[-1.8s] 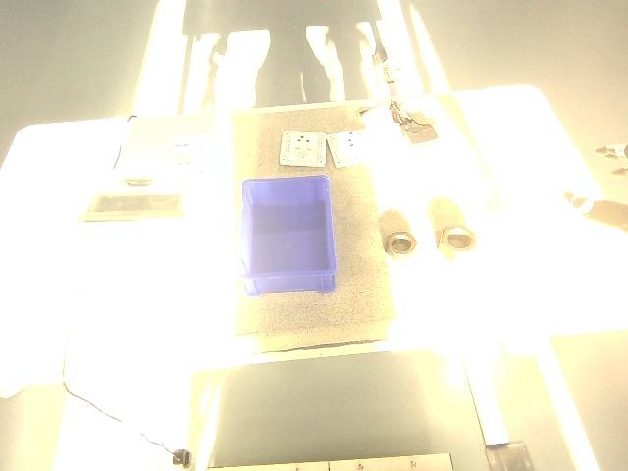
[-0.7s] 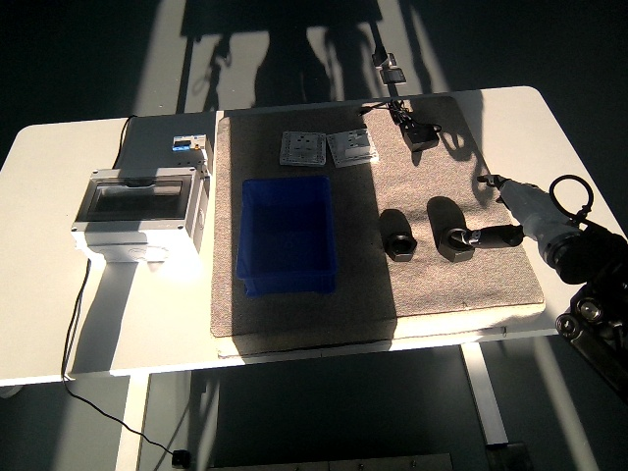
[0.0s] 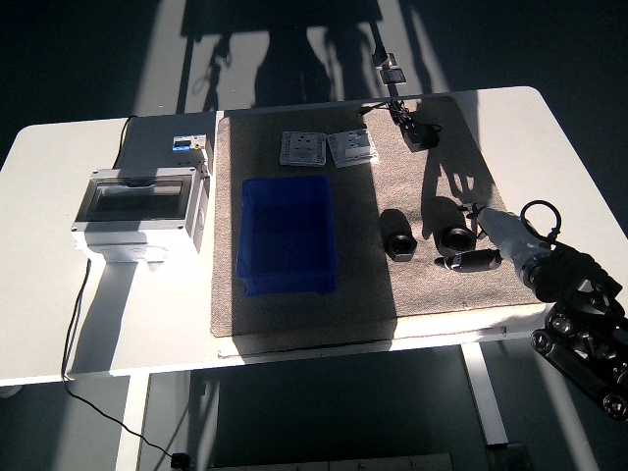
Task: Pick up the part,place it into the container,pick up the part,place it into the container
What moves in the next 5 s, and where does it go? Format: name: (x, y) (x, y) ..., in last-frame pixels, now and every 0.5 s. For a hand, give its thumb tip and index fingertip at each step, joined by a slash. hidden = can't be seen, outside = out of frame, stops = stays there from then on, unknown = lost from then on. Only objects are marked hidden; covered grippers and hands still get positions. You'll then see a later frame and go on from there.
large black hex nut: (456, 243) (454, 235) (445, 222) (368, 208) (307, 218) (297, 231) (297, 231) (305, 245) (310, 255) stops
five-fingered robot hand: (436, 261)/(458, 208) (441, 253)/(455, 208) (437, 240)/(446, 201) (365, 228)/(367, 185) (309, 238)/(302, 195) (302, 249)/(286, 209) (302, 250)/(286, 208) (299, 242)/(290, 180) (352, 225)/(365, 152) (387, 238)/(408, 176) (387, 262)/(400, 209)

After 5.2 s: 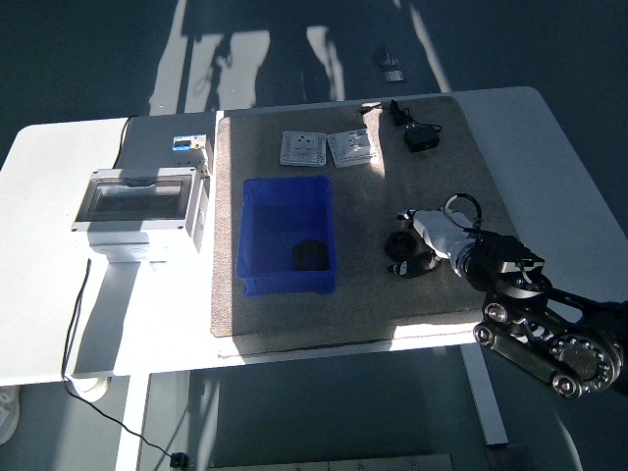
small black hex nut: (400, 246) (397, 243) (350, 208) (303, 231) (300, 239) (299, 239) (294, 239) (271, 242) stops
five-fingered robot hand: (388, 268)/(397, 218) (391, 257)/(395, 226) (346, 226)/(350, 186) (299, 251)/(295, 212) (296, 258)/(293, 219) (295, 257)/(292, 217) (296, 248)/(293, 197) (320, 209)/(324, 147) (429, 174)/(458, 123) (565, 170)/(582, 123) (588, 175)/(603, 128)

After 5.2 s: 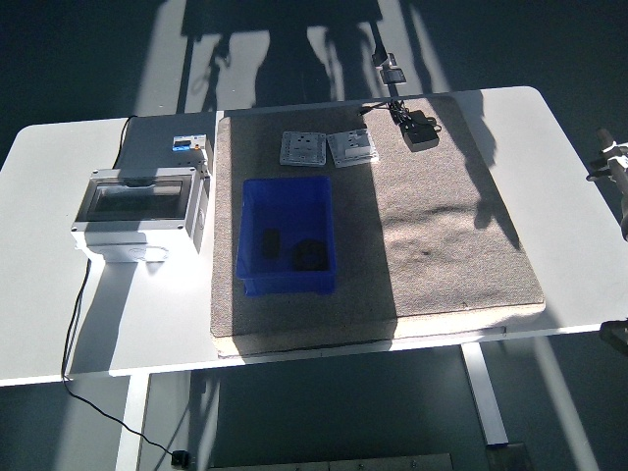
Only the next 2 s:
five-fingered robot hand: (587, 178)/(601, 130) (626, 208)/(620, 157) outside outside outside

